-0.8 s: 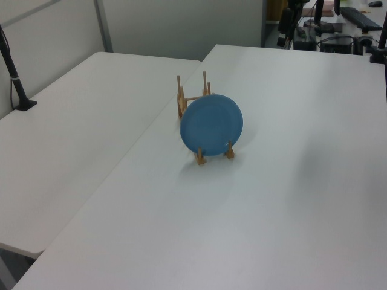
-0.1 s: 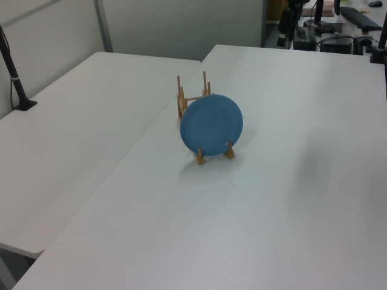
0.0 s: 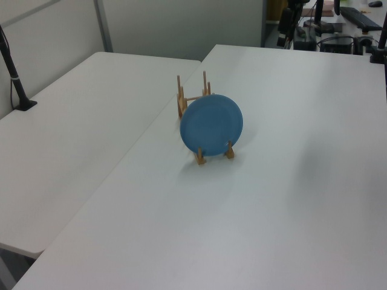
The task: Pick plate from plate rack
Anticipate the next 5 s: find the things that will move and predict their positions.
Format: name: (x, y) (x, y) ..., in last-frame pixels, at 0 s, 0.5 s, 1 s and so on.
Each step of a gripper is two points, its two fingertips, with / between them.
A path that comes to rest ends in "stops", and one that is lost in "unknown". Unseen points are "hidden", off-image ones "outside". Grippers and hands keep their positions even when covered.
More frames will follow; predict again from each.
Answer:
blue plate: (212, 125) (212, 125) (212, 125) (212, 125) (212, 125) (212, 125) (212, 125) (205, 123) (209, 105) (252, 83) (294, 78)
gripper: (289, 37)/(281, 46) (288, 37)/(281, 46) (285, 38)/(286, 48) (257, 43)/(259, 55) (232, 67)/(231, 82) (221, 91)/(220, 110) (216, 98)/(214, 107) (213, 100)/(213, 101) (216, 81)/(215, 83) (259, 58)/(260, 59) (295, 53)/(296, 53)

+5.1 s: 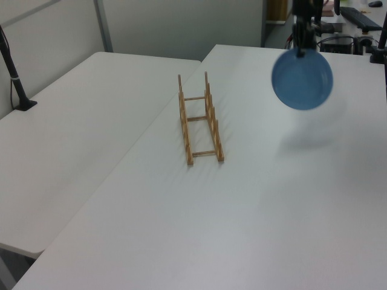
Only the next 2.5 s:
blue plate: (302, 79) (302, 104) (302, 110) (303, 117) stops
gripper: (300, 60)/(301, 60) (302, 89)/(302, 89) (301, 96)/(301, 97) (299, 97)/(301, 101) (299, 63)/(297, 68) (316, 21)/(308, 25)

